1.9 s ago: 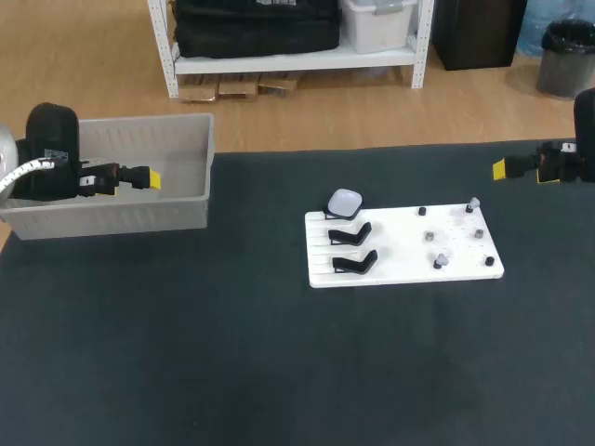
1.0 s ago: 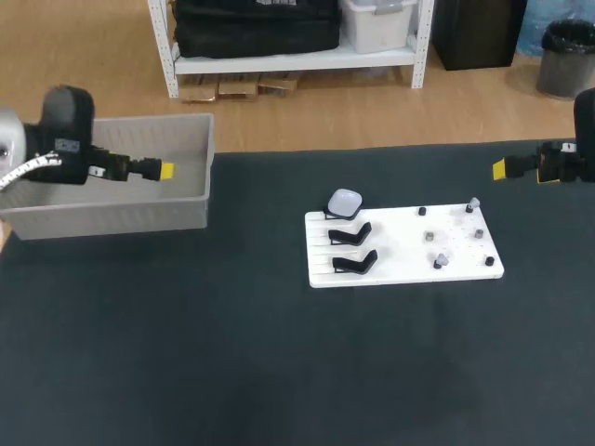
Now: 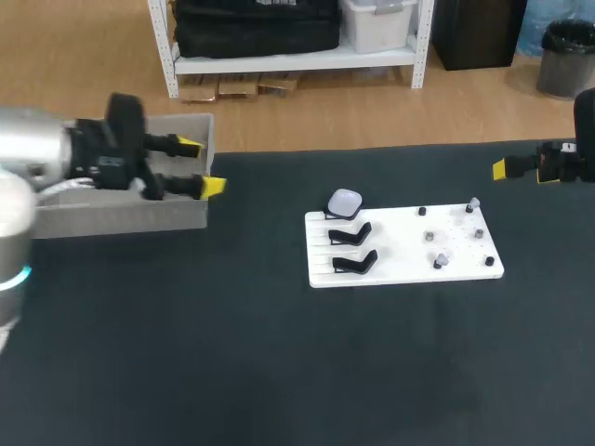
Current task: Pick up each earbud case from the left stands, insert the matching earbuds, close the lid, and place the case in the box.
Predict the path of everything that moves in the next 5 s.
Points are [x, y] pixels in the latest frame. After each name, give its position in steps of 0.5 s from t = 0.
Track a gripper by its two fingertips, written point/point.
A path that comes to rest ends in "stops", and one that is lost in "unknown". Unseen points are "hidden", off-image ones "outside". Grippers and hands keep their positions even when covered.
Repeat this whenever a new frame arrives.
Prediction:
lavender earbud case: [345, 203] [345, 203] [345, 203] [345, 203] [345, 203] [345, 203] [345, 203] [345, 203] [343, 199] [342, 194] [349, 187]
robot's left gripper: [198, 151]/[217, 183] [269, 156]/[284, 193] [315, 171]/[324, 205] [318, 175]/[329, 208] [320, 182]/[331, 215] [328, 190]/[337, 217] [336, 197]/[341, 216] [343, 201]/[347, 215] [344, 205]/[346, 213] [340, 197]/[342, 206] [346, 188]/[348, 197]
robot's right gripper: [498, 175]/[540, 178] [498, 175]/[540, 178] [498, 175]/[540, 178] [498, 175]/[540, 178] [498, 175]/[540, 178] [498, 175]/[540, 178] [498, 175]/[540, 178] [498, 175]/[540, 178] [498, 175]/[540, 178] [498, 175]/[540, 178] [477, 179]/[518, 180]

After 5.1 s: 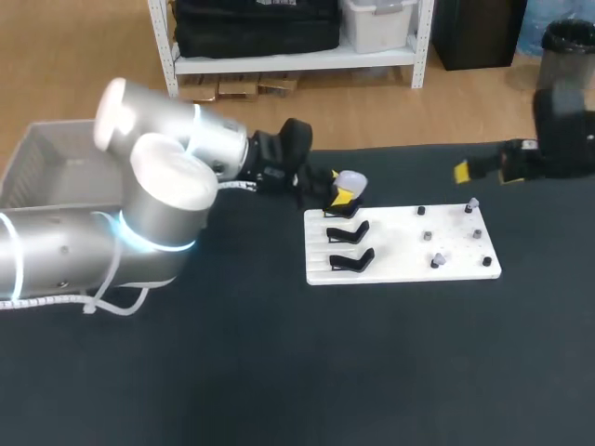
lavender earbud case: [351, 185] [364, 173] [367, 181] [367, 187] [365, 188] [361, 178] [359, 169] [357, 161] [357, 152] [364, 145] [367, 141]
robot's left gripper: [347, 187]/[350, 196] [361, 174]/[364, 184] [367, 183]/[370, 194] [366, 187]/[369, 197] [365, 191]/[367, 202] [361, 180]/[364, 190] [364, 185]/[366, 195] [362, 180]/[364, 190] [359, 156]/[361, 166] [367, 151]/[369, 161] [370, 147]/[373, 157]
robot's right gripper: [462, 177]/[503, 178] [405, 201]/[446, 197] [389, 195]/[429, 193] [385, 189]/[426, 187] [388, 184]/[429, 182] [380, 194]/[421, 193] [378, 187]/[419, 186] [397, 180]/[439, 173] [452, 191]/[494, 172] [452, 193]/[496, 172] [460, 211]/[506, 191]

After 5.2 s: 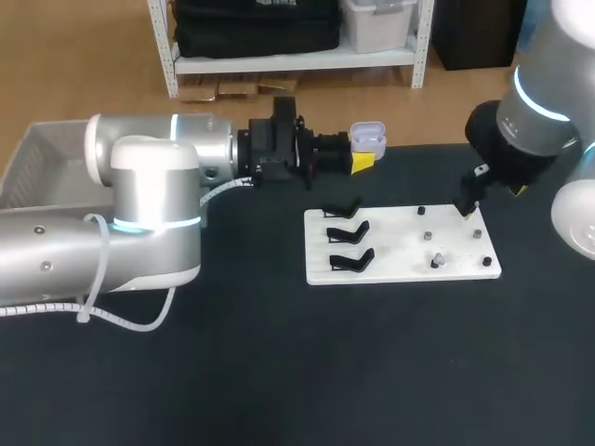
robot's right gripper: [468, 214]/[514, 192] [461, 216]/[501, 197] [463, 208]/[490, 197] [468, 212]/[491, 204] [470, 210]/[487, 205] [473, 208]/[483, 204] [475, 203]/[483, 200] [480, 185]/[489, 183] [484, 178]/[495, 175] [467, 170]/[478, 170] [445, 157]/[455, 160]

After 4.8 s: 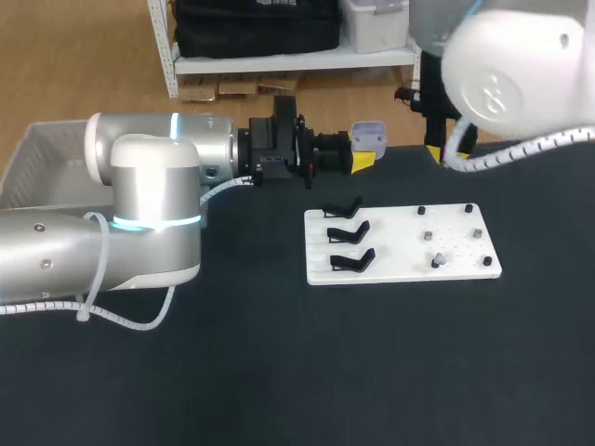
lavender earbud: hidden [443, 154] [422, 137] [396, 124] [376, 126] [369, 129] [371, 133] [372, 135] stops
robot's right gripper: [447, 161]/[458, 164] [444, 155]/[453, 161] [425, 134]/[435, 139] [398, 123]/[407, 126] [379, 125]/[387, 128] [370, 126]/[379, 129] [373, 131]/[381, 134] [376, 132]/[384, 136] [375, 136]/[383, 139] [374, 139]/[384, 142] [372, 129]/[385, 135]

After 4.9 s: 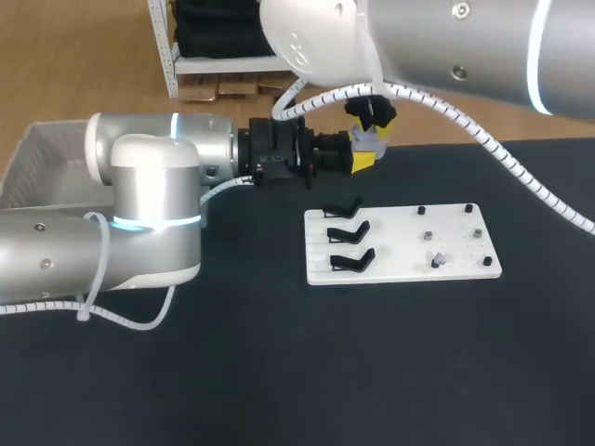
robot's right gripper: [372, 131]/[386, 137] [352, 134]/[388, 147] [368, 167]/[433, 182] [378, 167]/[443, 189] [389, 215]/[453, 230] [415, 247]/[474, 268] [424, 258]/[468, 273] [429, 258]/[454, 266] [431, 261]/[451, 268] [436, 262]/[448, 267] [437, 261]/[447, 264]

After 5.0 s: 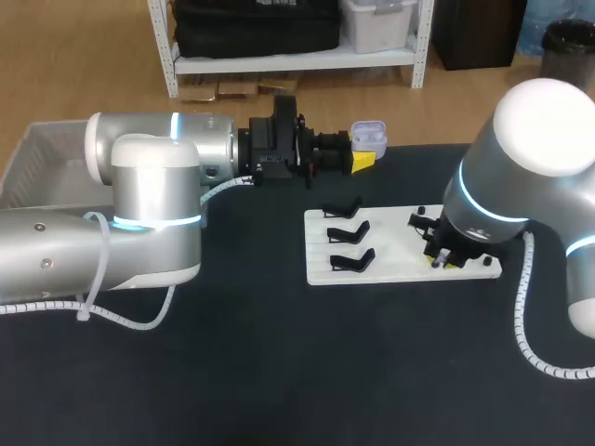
lavender earbud: [439, 260] [427, 233] hidden hidden hidden [364, 131] [364, 133] [365, 137] stops
robot's right gripper: [437, 261]/[447, 264] [429, 234]/[440, 236] [409, 206]/[420, 204] [401, 180]/[411, 178] [381, 141]/[390, 137] [361, 127]/[370, 123] [360, 130]/[368, 125] [360, 135]/[368, 130] [361, 140]/[369, 135] stops

